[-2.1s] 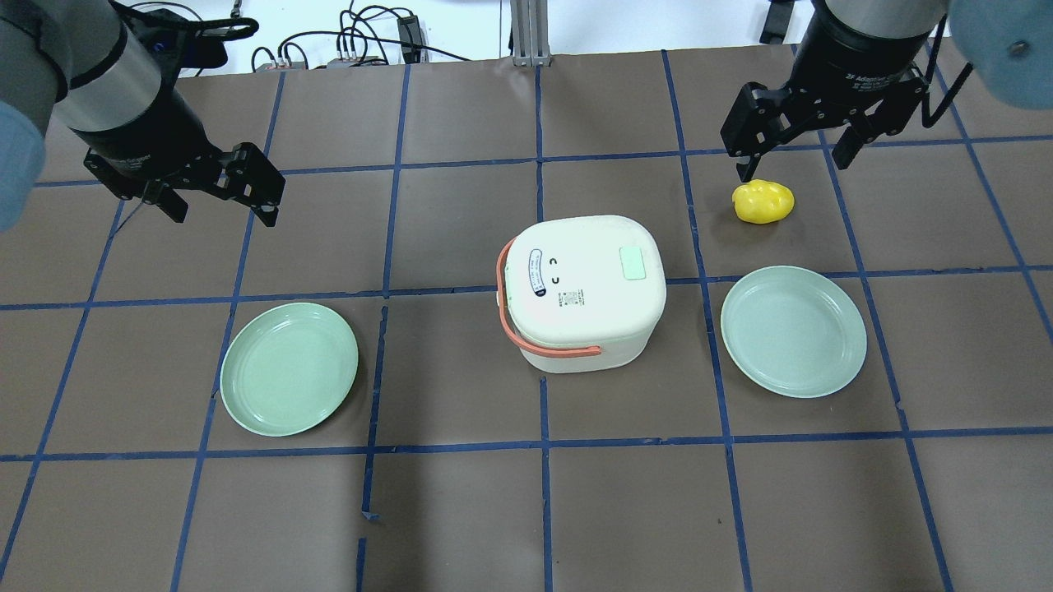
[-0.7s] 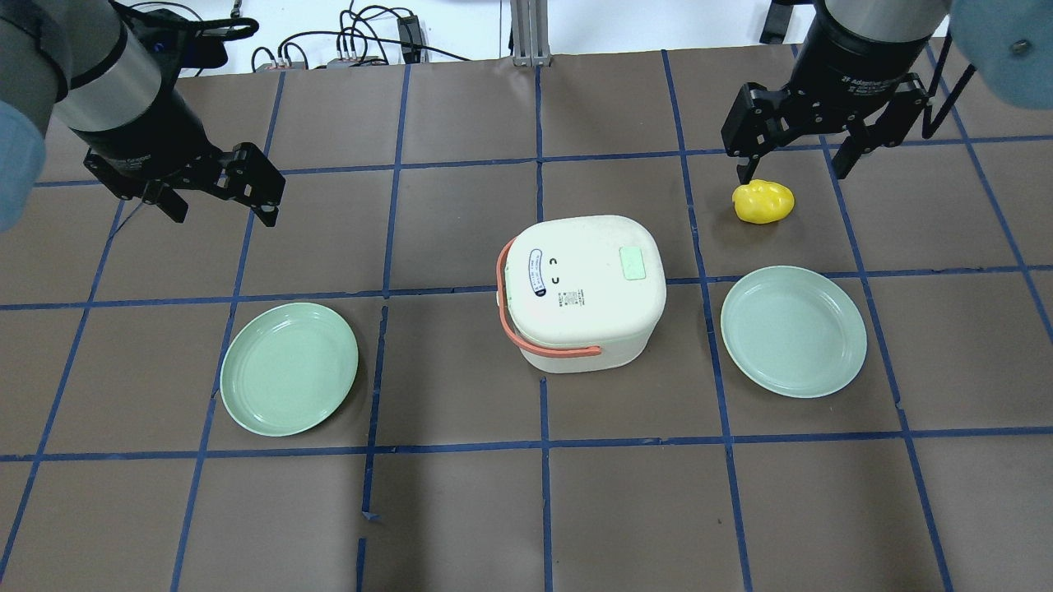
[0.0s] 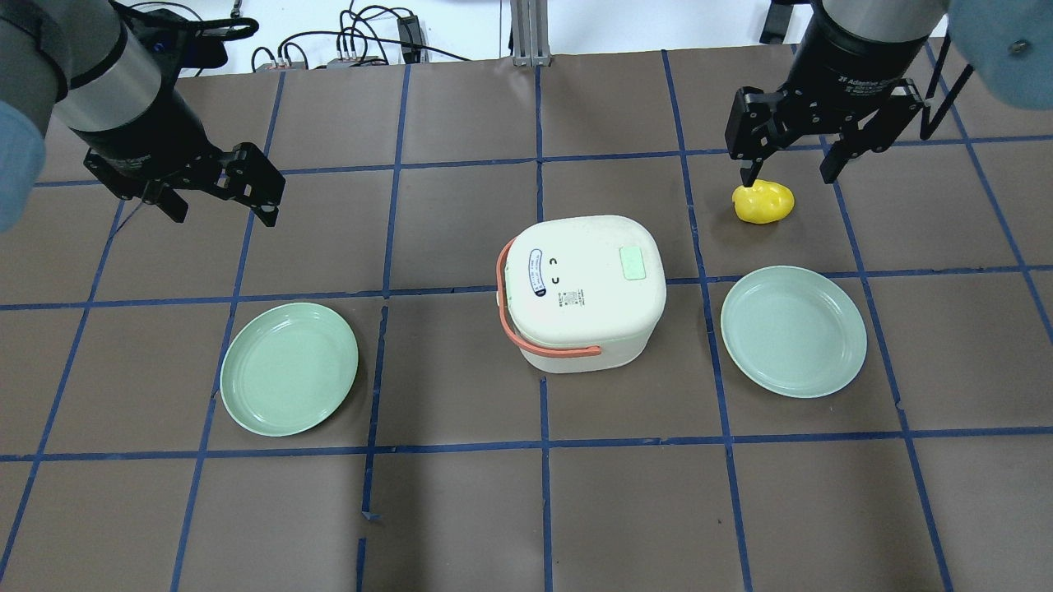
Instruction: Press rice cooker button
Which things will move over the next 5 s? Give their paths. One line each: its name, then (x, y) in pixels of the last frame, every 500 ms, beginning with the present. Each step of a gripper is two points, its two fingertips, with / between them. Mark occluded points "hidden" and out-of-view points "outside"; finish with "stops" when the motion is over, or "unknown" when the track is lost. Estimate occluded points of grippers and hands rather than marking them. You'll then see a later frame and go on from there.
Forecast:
robot's right gripper: (747, 179)/(824, 175) (767, 190)/(800, 188) (780, 190)/(780, 190) (736, 199)/(736, 199) (687, 206)/(687, 206) (676, 218)/(676, 218) (657, 215)/(657, 215) (645, 235)/(645, 235) (644, 246)/(644, 246) (636, 251)/(636, 251) (633, 257)/(633, 257)

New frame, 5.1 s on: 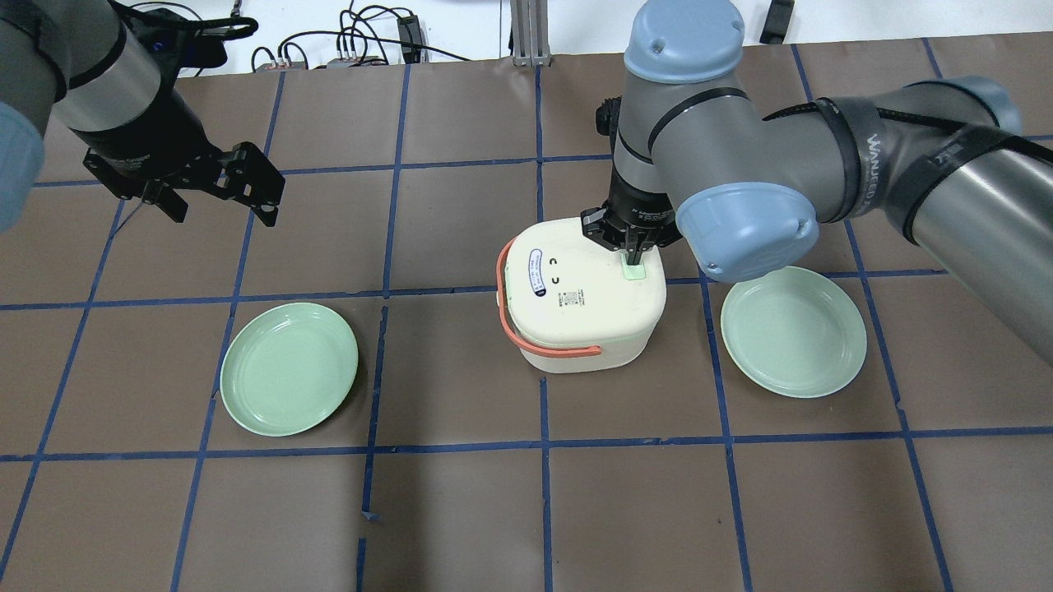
white rice cooker lid: (584, 278) (584, 278) (584, 278) (585, 279) (585, 279) (584, 277) (584, 270) (550, 257) (515, 245) stops
robot's right gripper: (633, 257)/(633, 257) (633, 257)/(633, 257) (632, 258)/(632, 258) (632, 258)/(632, 258) (631, 260)/(631, 260) (631, 255)/(631, 255) (640, 234)/(641, 234) (681, 199)/(704, 198) (708, 185)/(791, 181) (726, 193)/(813, 186) (746, 191)/(833, 192)

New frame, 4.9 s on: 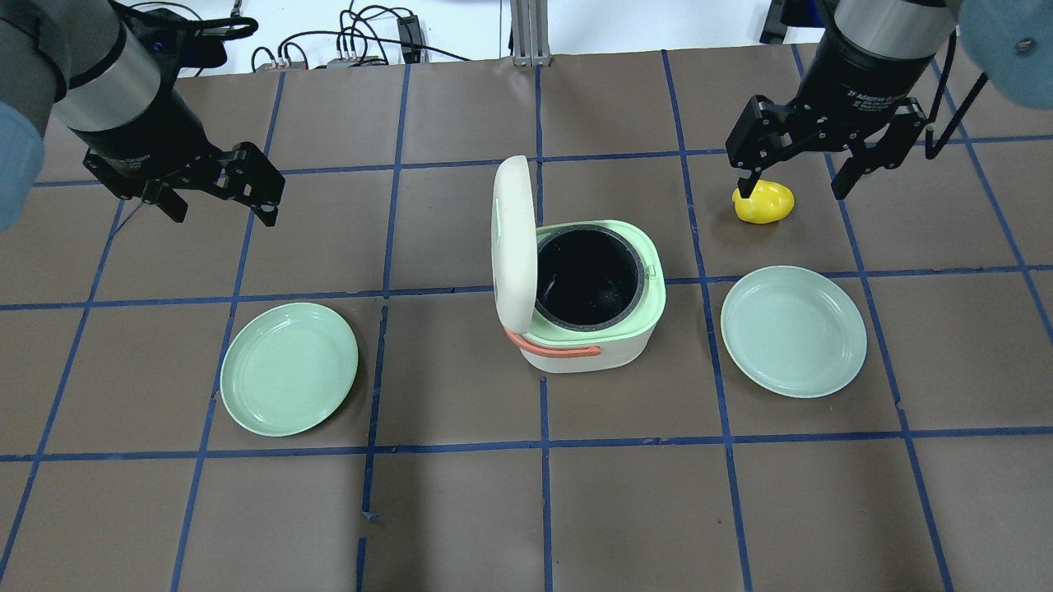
robot's right gripper: (746, 191)/(833, 191) (756, 182)/(846, 182) (764, 157)/(859, 154) (759, 163)/(853, 160) (744, 170)/(838, 165) (742, 176)/(835, 171) stops

